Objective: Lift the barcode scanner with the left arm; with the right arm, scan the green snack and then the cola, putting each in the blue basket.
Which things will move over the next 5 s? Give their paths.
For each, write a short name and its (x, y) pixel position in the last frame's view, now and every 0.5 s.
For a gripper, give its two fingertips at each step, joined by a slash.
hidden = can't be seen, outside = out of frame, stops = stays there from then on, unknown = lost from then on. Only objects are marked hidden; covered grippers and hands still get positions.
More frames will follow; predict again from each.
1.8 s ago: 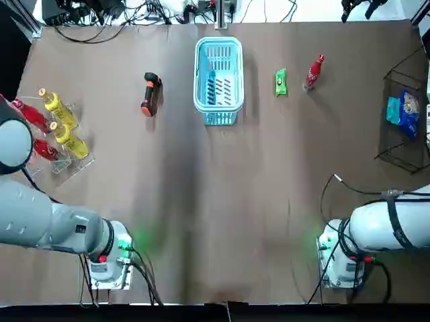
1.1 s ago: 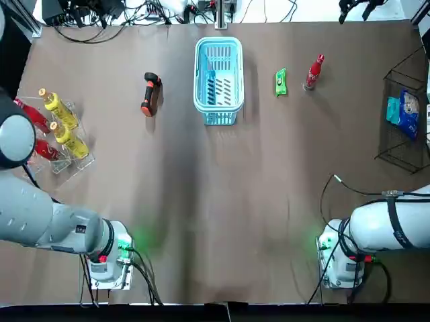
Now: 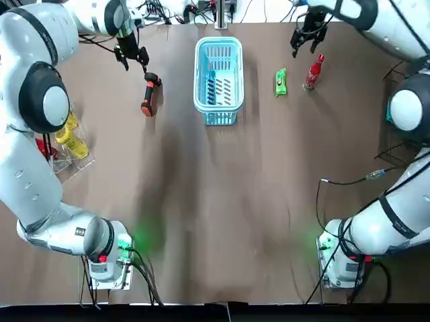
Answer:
black and orange barcode scanner: (150, 94) (150, 94) (150, 94) (150, 94) (150, 94) (150, 94) (150, 94) (151, 94) (154, 82) (157, 64) (161, 45)
green snack packet: (281, 82) (281, 82) (281, 82) (281, 82) (281, 82) (280, 77) (277, 62) (274, 44) (267, 32) (259, 24) (251, 15)
left gripper: (127, 70)/(146, 71) (132, 82)/(149, 82) (136, 87)/(153, 87) (139, 91)/(156, 92) (140, 92)/(156, 94) (142, 94)/(155, 96) (144, 93)/(153, 95) (145, 94)/(154, 95) (148, 81)/(156, 83) (151, 63)/(160, 65) (153, 44)/(164, 46)
right gripper: (294, 56)/(312, 52) (280, 71)/(295, 68) (279, 77)/(291, 75) (278, 83)/(287, 81) (279, 84)/(286, 82) (279, 79)/(284, 77) (276, 62)/(281, 61) (274, 43)/(278, 42) (268, 30)/(272, 30) (259, 21)/(263, 23) (251, 13)/(255, 15)

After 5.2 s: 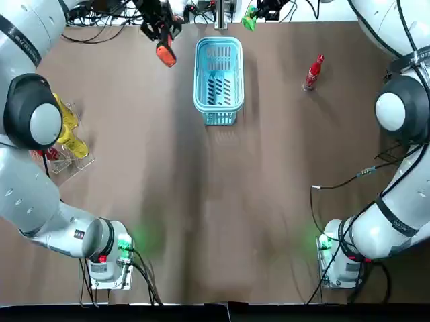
black and orange barcode scanner: (167, 39) (190, 24) (211, 19) (215, 19) (212, 17) (208, 13) (190, 5) (192, 7) (193, 8) stops
green snack packet: (250, 19) (246, 26) (232, 27) (233, 27) (233, 27) (233, 27) (230, 35) (219, 57) (219, 61) (218, 84) (215, 94)
left gripper: (160, 38)/(171, 40) (182, 24)/(193, 23) (203, 21)/(214, 19) (207, 21)/(218, 19) (204, 19)/(215, 17) (200, 16)/(211, 14) (182, 7)/(193, 5) (184, 9)/(194, 7) (185, 10)/(196, 8) stops
right gripper: (250, 16)/(254, 18) (246, 23)/(250, 25) (234, 24)/(237, 27) (234, 24)/(237, 27) (234, 24)/(237, 27) (234, 24)/(237, 27) (230, 33)/(234, 35) (219, 55)/(222, 57) (220, 60)/(223, 62) (221, 55)/(226, 62) (236, 40)/(242, 49)

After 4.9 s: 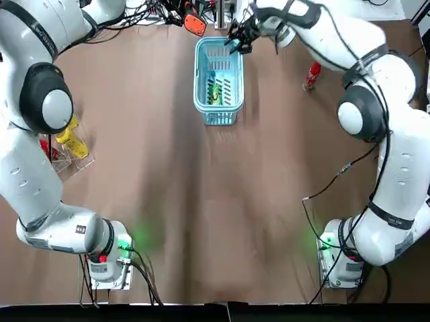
red cola bottle: (313, 73) (313, 73) (313, 73) (313, 73) (313, 73) (313, 73) (313, 74) (313, 75) (309, 76) (291, 59) (271, 41)
right gripper: (225, 44)/(230, 53) (267, 30)/(273, 38) (301, 40)/(312, 45) (313, 51)/(327, 53) (315, 56)/(328, 58) (315, 59)/(326, 60) (315, 60)/(325, 61) (316, 61)/(324, 61) (312, 62)/(320, 60) (296, 44)/(304, 42) (279, 23)/(288, 21)

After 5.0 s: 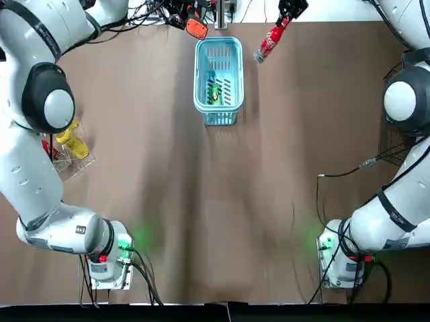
black and orange barcode scanner: (195, 14) (197, 17) (199, 19) (203, 31) (206, 39) (206, 41) (199, 35) (175, 45) (152, 68) (143, 87) (146, 97)
red cola bottle: (271, 41) (254, 34) (236, 27) (231, 27) (231, 27) (232, 27) (233, 35) (232, 61) (230, 84) (227, 92) (226, 95)
left gripper: (187, 16)/(198, 14) (189, 18)/(200, 17) (191, 20)/(202, 20) (194, 31)/(205, 32) (197, 39)/(208, 40) (198, 40)/(209, 42) (191, 35)/(201, 36) (168, 44)/(178, 46) (146, 66)/(156, 69) (139, 85)/(148, 87) (142, 94)/(151, 96)
right gripper: (279, 23)/(288, 21) (263, 17)/(272, 16) (247, 10)/(256, 10) (242, 10)/(251, 10) (241, 10)/(251, 11) (242, 9)/(251, 10) (242, 19)/(251, 18) (237, 45)/(246, 43) (230, 71)/(239, 68) (226, 82)/(235, 80) (224, 87)/(233, 85)

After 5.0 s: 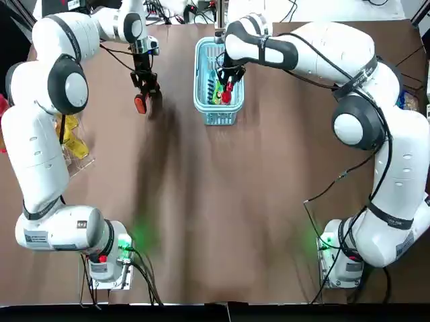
left gripper: (142, 94)/(151, 96) (139, 89)/(156, 90) (125, 52)/(144, 54) (98, 22)/(121, 23) (87, 19)/(112, 19) stops
right gripper: (224, 87)/(233, 85) (224, 85)/(233, 84) (225, 85)/(234, 84) (226, 87)/(234, 85) (224, 87)/(234, 86) (219, 84)/(235, 85) (242, 62)/(260, 63) (272, 36)/(292, 35) (298, 20)/(319, 18) (319, 20)/(342, 18) (340, 20)/(364, 17)

